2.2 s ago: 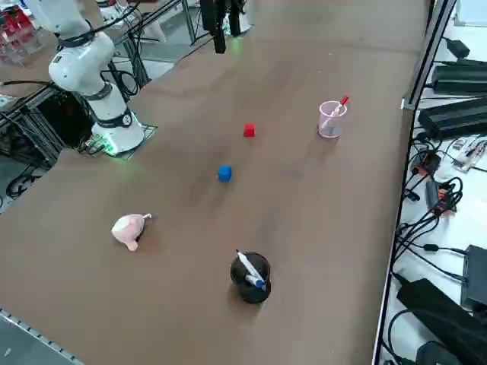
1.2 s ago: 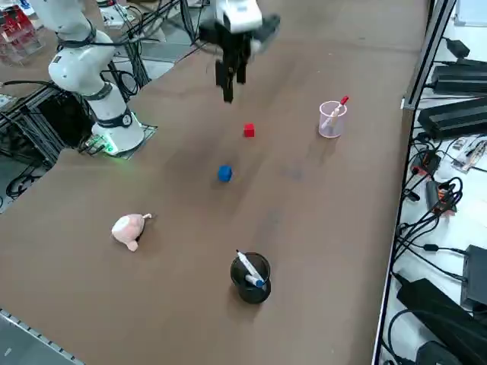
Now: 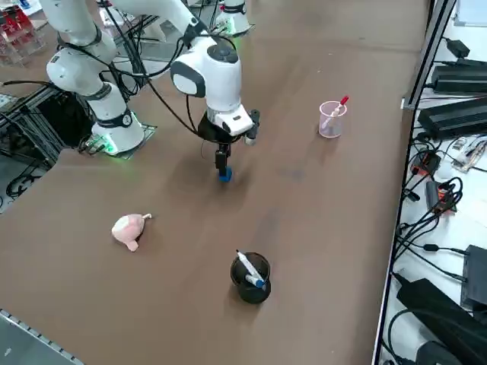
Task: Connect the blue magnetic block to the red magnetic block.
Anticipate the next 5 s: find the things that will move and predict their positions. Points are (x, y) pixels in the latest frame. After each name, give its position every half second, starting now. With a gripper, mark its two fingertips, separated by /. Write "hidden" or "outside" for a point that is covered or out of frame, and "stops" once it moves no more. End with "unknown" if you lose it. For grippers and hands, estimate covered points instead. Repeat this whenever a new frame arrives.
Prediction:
blue magnetic block: (224, 173) (224, 173) (224, 173) (224, 173) (228, 172) (232, 170) stops
gripper: (223, 176)/(228, 156) (223, 178)/(229, 160) (221, 181)/(228, 163) (221, 182)/(227, 170) (223, 181)/(228, 172) (230, 176)/(235, 167) (229, 178)/(237, 162) (231, 150)/(239, 132) (242, 124)/(245, 108) (246, 121)/(247, 107) (244, 128)/(246, 115)

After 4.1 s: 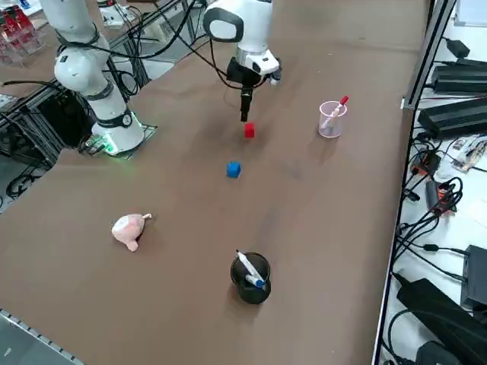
red magnetic block: (249, 130) (249, 130) (249, 130) (249, 130) (249, 130) (250, 129) (252, 129) (253, 128) (250, 136) (246, 144) (243, 152)
gripper: (244, 121)/(246, 106) (246, 123)/(246, 110) (244, 129)/(246, 116) (243, 136)/(245, 123) (243, 139)/(245, 128) (243, 138)/(244, 131) (244, 135)/(247, 128) (245, 132)/(253, 126) (242, 133)/(254, 131) (241, 140)/(253, 142) (240, 148)/(251, 151)

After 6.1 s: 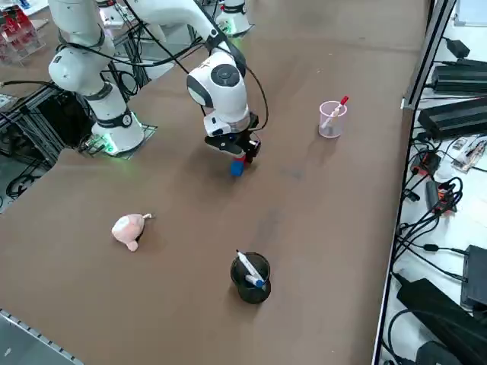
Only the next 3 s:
gripper: (237, 157)/(249, 162) (233, 154)/(254, 162) (238, 130)/(263, 132) (233, 111)/(260, 101) (235, 99)/(255, 81) (238, 65)/(255, 46) (218, 49)/(232, 33)

